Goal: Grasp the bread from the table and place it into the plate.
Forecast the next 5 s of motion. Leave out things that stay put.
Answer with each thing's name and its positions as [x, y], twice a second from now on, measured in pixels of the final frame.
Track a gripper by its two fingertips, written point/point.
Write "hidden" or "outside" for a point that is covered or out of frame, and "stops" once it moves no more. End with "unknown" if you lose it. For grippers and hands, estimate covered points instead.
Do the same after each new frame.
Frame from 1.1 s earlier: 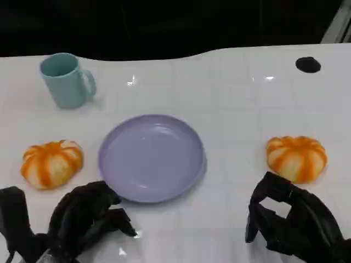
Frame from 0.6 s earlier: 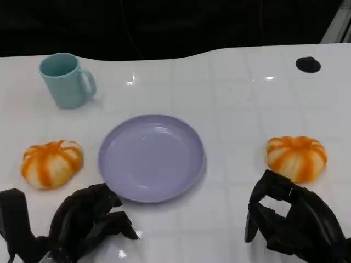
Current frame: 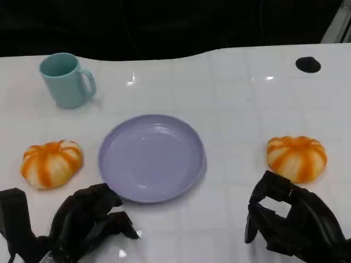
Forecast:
orange striped bread roll: [297, 159] [297, 159] [297, 159] [297, 159] [297, 159] [297, 159] [297, 159] [296, 158] [293, 153] [288, 151] [283, 150]
right gripper: [250, 206]/[252, 202] [251, 203]/[252, 199] [265, 203]/[259, 177] [280, 202]/[265, 155] [288, 203]/[267, 146] [292, 199]/[271, 142] [295, 191]/[279, 137] [294, 184]/[281, 131] [289, 178]/[280, 134] [283, 176]/[277, 138] [277, 174]/[273, 142]

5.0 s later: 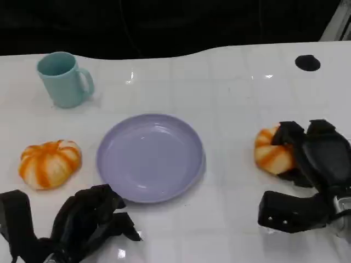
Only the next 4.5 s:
orange striped bread roll: [283, 150] [236, 134] [195, 130] [167, 142] [155, 156] [154, 158] stops
left gripper: [140, 240]/[124, 207] [140, 240]/[125, 207] [141, 240]/[125, 207] [142, 241]/[127, 208] [144, 244]/[129, 210] [145, 245]/[130, 212] [146, 246]/[131, 214] stops
right gripper: [277, 174]/[273, 142] [237, 161]/[228, 129] [199, 156]/[188, 125] [176, 164]/[158, 132] [172, 170]/[149, 138] [179, 166]/[162, 140] [187, 162]/[176, 142] [230, 194]/[228, 192] [261, 223]/[262, 224] [263, 233]/[265, 236]

